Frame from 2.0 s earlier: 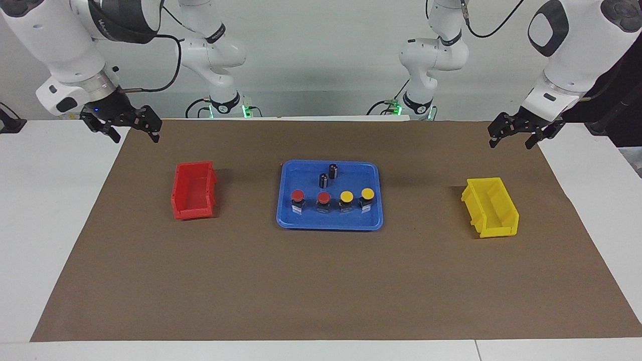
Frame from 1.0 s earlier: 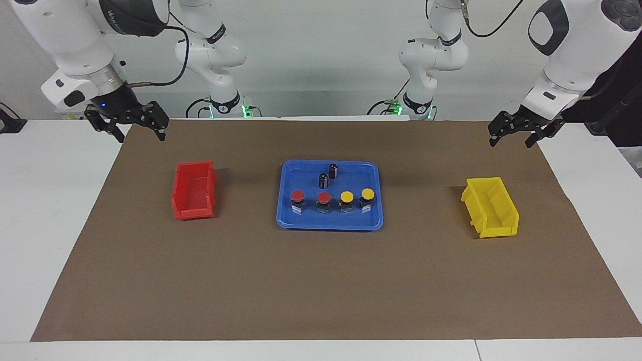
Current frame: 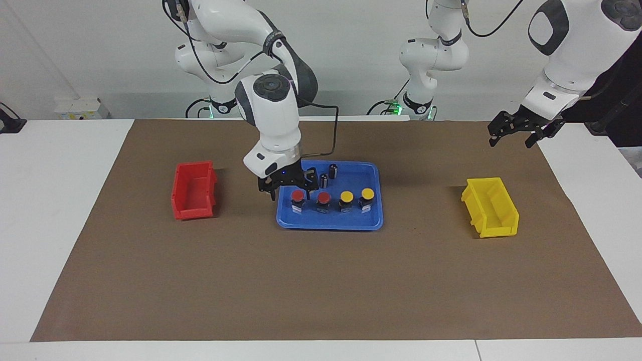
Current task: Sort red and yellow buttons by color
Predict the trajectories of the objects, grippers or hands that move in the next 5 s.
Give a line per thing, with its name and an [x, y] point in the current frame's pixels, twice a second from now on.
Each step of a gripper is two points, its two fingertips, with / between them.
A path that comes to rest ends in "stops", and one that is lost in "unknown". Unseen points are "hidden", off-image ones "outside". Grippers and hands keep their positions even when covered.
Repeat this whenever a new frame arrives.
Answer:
red push button: [298, 202] [298, 202] [298, 202] [274, 190] [216, 181] [197, 179] [192, 180] [197, 180] stops
yellow push button: [367, 200] [367, 200] [367, 200] [367, 200] [367, 200] [367, 200] [367, 200] [367, 200] [404, 194] [472, 185] [504, 189]
robot's left gripper: [494, 144]/[527, 145] [494, 144]/[527, 145] [494, 144]/[527, 145] [499, 144]/[532, 144] [463, 160]/[494, 159] [372, 190]/[395, 189] [360, 200]/[382, 198] [358, 198]/[374, 196] [373, 192]/[385, 190] [482, 179]/[495, 179] [502, 186]/[514, 186]
robot's right gripper: [279, 200]/[309, 200] [284, 201]/[312, 201] [288, 200]/[307, 200] [282, 191]/[295, 191] [193, 173]/[207, 172] [185, 178]/[198, 175] [185, 179]/[198, 176] [191, 182]/[202, 180] [184, 181]/[205, 177] [209, 178]/[241, 172] [309, 198]/[339, 197]

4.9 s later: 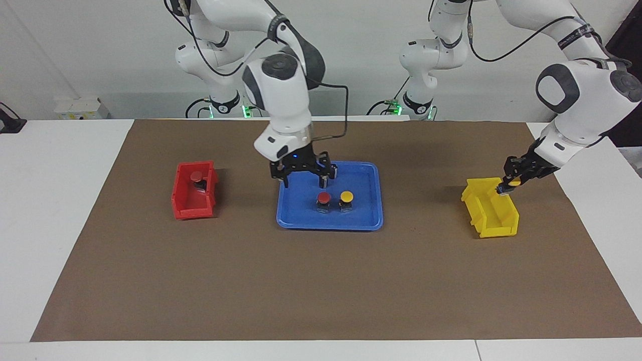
red push button: [323, 203] [323, 203] [323, 203] [323, 203] [320, 202] [251, 191] [192, 191] [188, 195] [194, 197] stops
yellow push button: [508, 187] [492, 195] [487, 196] stops
yellow push button: [346, 202] [346, 202] [346, 202] [346, 202] [346, 202] [346, 202] [346, 202] [346, 202] [354, 206] [425, 199] [495, 195]
robot's left gripper: [505, 183]/[518, 184] [490, 191]/[501, 192] [482, 193]/[495, 194] [486, 190]/[509, 191] [425, 189]/[455, 187] [372, 191]/[400, 188] [336, 204]/[363, 199] [336, 202]/[360, 197] [342, 204]/[353, 201] [422, 198]/[434, 195] [494, 190]/[507, 191]
robot's right gripper: [300, 191]/[331, 189] [309, 204]/[336, 203] [309, 201]/[331, 201] [310, 200]/[331, 200] [316, 200]/[328, 200] [241, 188]/[255, 187] [173, 190]/[187, 188] [179, 192]/[192, 189] [187, 197]/[199, 195] [175, 191]/[201, 186] [152, 163]/[186, 157]

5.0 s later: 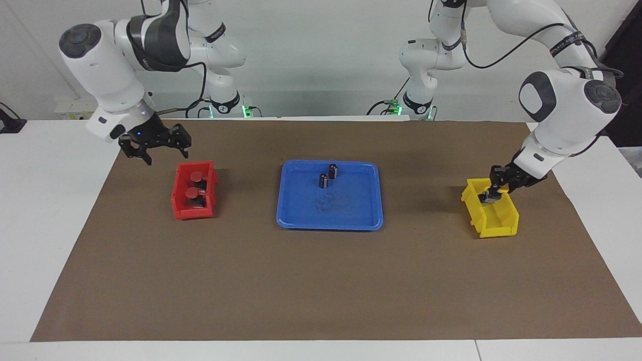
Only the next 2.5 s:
yellow push button: [496, 195] [500, 201] [496, 217] stops
robot's left gripper: [494, 191]/[508, 191] [501, 200]/[513, 200] [492, 217]/[504, 216] [491, 217]/[507, 217] [492, 212]/[519, 212] [491, 171]/[523, 172]
robot's right gripper: [151, 163]/[185, 156] [121, 143]/[157, 140] [114, 149]/[151, 146] [114, 147]/[151, 145] stops

